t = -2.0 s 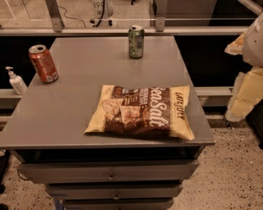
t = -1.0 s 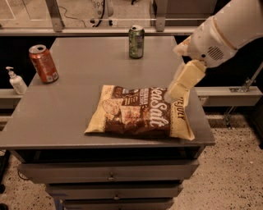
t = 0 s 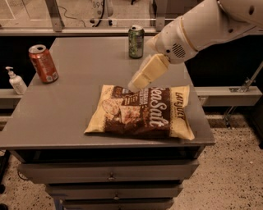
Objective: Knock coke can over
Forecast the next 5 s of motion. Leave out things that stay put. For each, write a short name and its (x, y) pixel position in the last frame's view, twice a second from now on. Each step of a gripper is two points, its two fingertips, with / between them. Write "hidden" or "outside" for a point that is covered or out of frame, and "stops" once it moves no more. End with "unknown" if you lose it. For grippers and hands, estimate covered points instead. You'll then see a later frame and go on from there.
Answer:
red coke can: (44, 64) (44, 64) (44, 64) (44, 64) (44, 64) (44, 64) (44, 64) (46, 63) (48, 62) (53, 57) (62, 45)
robot gripper: (132, 87)/(147, 43) (122, 89)/(138, 45) (100, 88)/(118, 47) (72, 85)/(93, 48) (48, 84)/(72, 49) (33, 83)/(58, 49) (23, 84)/(46, 50) (29, 77)/(48, 51) (36, 71)/(49, 51) (44, 63)/(53, 47) (54, 52)/(62, 34)

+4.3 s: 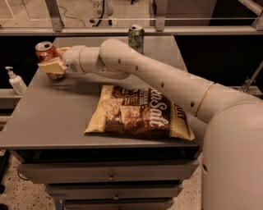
red coke can: (50, 61) (59, 49) (68, 37) (73, 47) (78, 57) (81, 68) (83, 72) (82, 76) (79, 79) (77, 80) (74, 77)
robot gripper: (40, 66)/(50, 51) (51, 56)/(59, 38) (61, 45)/(68, 25) (69, 56)/(73, 37) (78, 68)/(78, 48) (83, 79)/(81, 60) (85, 84)/(83, 66) (84, 88)/(82, 70) (81, 90)/(80, 73) (80, 95)/(78, 72) (81, 101)/(77, 65)

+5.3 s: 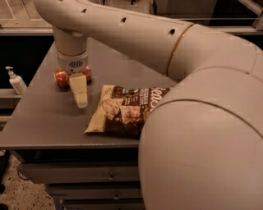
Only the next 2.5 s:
robot gripper: (82, 106)/(76, 59) (83, 103)/(79, 56) (86, 96)/(83, 51) (93, 90)/(94, 47) (105, 82)/(114, 42) (114, 75)/(128, 38)

